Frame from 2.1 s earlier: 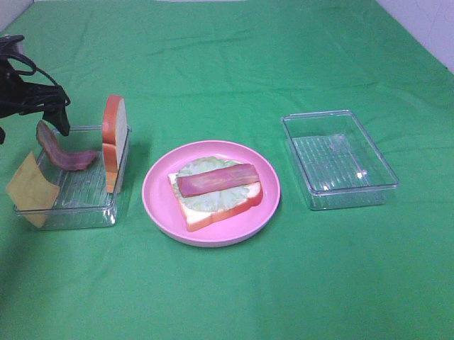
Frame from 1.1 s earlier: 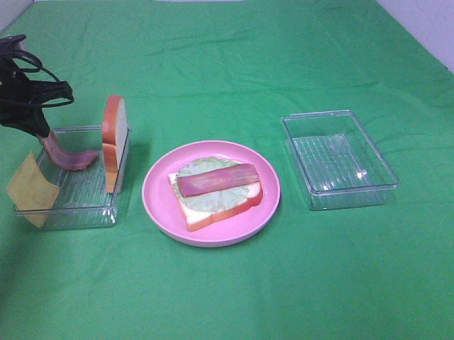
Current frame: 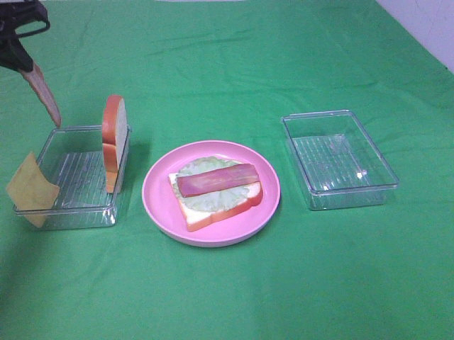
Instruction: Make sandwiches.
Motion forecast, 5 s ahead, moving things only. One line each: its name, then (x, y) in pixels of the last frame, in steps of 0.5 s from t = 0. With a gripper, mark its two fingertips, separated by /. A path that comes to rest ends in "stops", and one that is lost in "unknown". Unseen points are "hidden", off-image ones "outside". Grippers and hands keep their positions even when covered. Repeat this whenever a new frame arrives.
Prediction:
bacon strip: (42, 91) (62, 22) (203, 36) (219, 82) (216, 132) (212, 182) (209, 191) stops
black robot gripper: (31, 71)/(24, 72) outside (212, 1)/(205, 3) (205, 48)/(198, 49) (197, 102)/(191, 103) (189, 157)/(183, 157) (206, 133)/(152, 118) (192, 66)/(128, 44) (143, 22)/(86, 6) (48, 80)/(3, 63) (4, 171)/(0, 169)

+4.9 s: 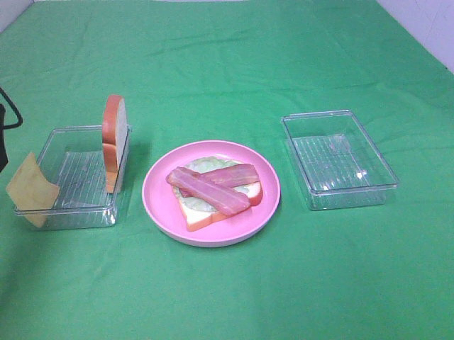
yellow cheese slice: (32, 190) (32, 190) (32, 190) (32, 190) (32, 190) (34, 189) (34, 172) (36, 53) (118, 71) (221, 126) (237, 178)
black robot gripper: (1, 170)/(0, 166) (21, 175)/(0, 178) (39, 171)/(0, 177) (53, 178)/(0, 187) (44, 184)/(2, 190) (35, 181)/(21, 182) (32, 165)/(24, 164) (31, 40)/(22, 39) (115, 59)/(107, 58) (221, 117)/(214, 116) (235, 169)/(228, 168)

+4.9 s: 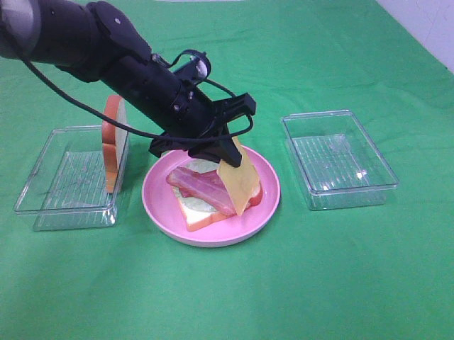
yellow cheese slice: (238, 176) (227, 189) (220, 184) stops
white bread slice: (114, 142) (114, 142) (114, 142) (114, 142) (114, 142) (114, 142) (114, 142) (114, 142) (114, 143) (111, 144) (101, 150)
black robot gripper: (238, 166)/(231, 166) (218, 182)/(210, 181) (221, 174)/(196, 171) (260, 97)/(200, 104) (195, 37)/(122, 27) (145, 50)/(70, 43) (122, 89)/(48, 92) (142, 115)/(73, 126) (144, 126)/(86, 136) (126, 130)/(96, 131) (111, 135)/(90, 132)

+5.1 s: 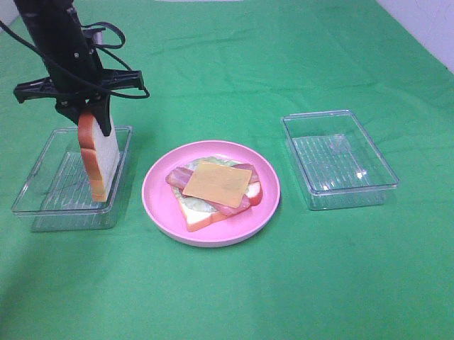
white bread slice: (98, 152) (86, 88) (172, 89) (225, 127) (224, 155) (218, 168) (206, 177) (204, 181) stops
black robot gripper: (107, 136)/(86, 132) (93, 72)/(67, 65) (173, 71)/(148, 69) (225, 109)/(202, 109) (224, 138)/(201, 135) (216, 150)/(193, 147) (212, 139)/(155, 142) (179, 89)/(112, 86) (99, 88)/(48, 75) (26, 125)/(0, 106) outside

